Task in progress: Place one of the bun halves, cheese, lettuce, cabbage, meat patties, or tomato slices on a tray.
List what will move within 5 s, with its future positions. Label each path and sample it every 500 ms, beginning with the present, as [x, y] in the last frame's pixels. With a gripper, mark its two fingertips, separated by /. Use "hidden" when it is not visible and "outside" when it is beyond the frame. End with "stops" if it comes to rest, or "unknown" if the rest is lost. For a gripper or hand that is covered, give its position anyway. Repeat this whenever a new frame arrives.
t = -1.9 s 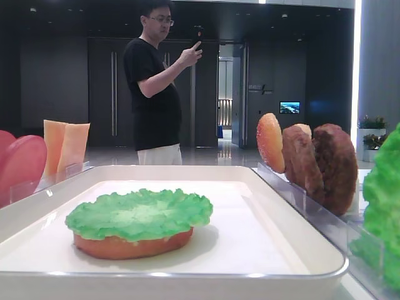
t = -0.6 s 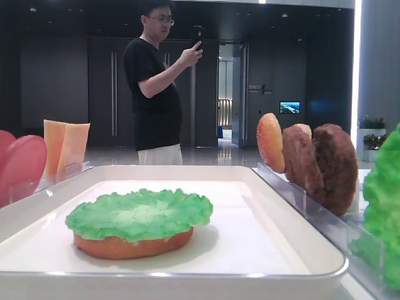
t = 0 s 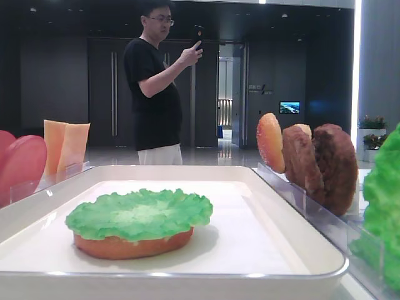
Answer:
black robot gripper: outside outside outside outside outside outside outside [20, 64]/[0, 62] [35, 80]/[0, 79] [55, 112]/[3, 111] [85, 123]/[21, 123]

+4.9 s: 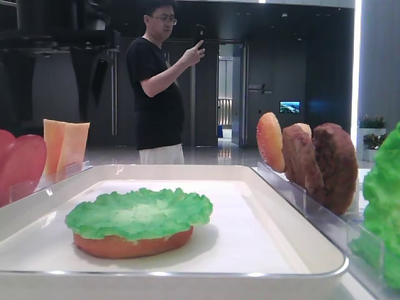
red tomato slice: [21, 173] [21, 173] [21, 173] [21, 173] [21, 173] [21, 172] [22, 171] [27, 160] [47, 137] [80, 116] [109, 117]
black robot gripper: [87, 122]/[23, 122] [75, 126]/[9, 125] [74, 143]/[8, 139] [74, 158]/[12, 153] [53, 160]/[9, 155] [33, 157]/[10, 153] [24, 155]/[12, 152] [29, 142]/[17, 140] [47, 116]/[35, 116] [77, 93]/[63, 95] [103, 93]/[88, 98]

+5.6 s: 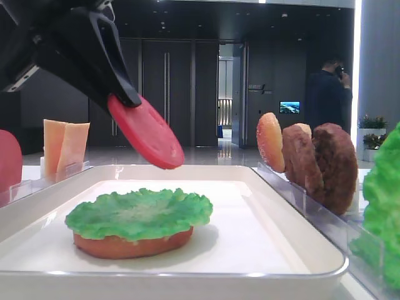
red tomato slice: [146, 131] [149, 146] [157, 155] [158, 163] [156, 170] [155, 175] [151, 178] [140, 191] [137, 201] [135, 207] [135, 207]
black robot gripper: [133, 105]/[118, 114] [137, 124]/[121, 134] [145, 132]/[129, 143] [145, 141]/[129, 152] [143, 149]/[127, 160] [141, 153]/[125, 166] [139, 156]/[119, 172] [147, 146]/[88, 186] [118, 129]/[60, 161] [100, 118]/[42, 145] outside

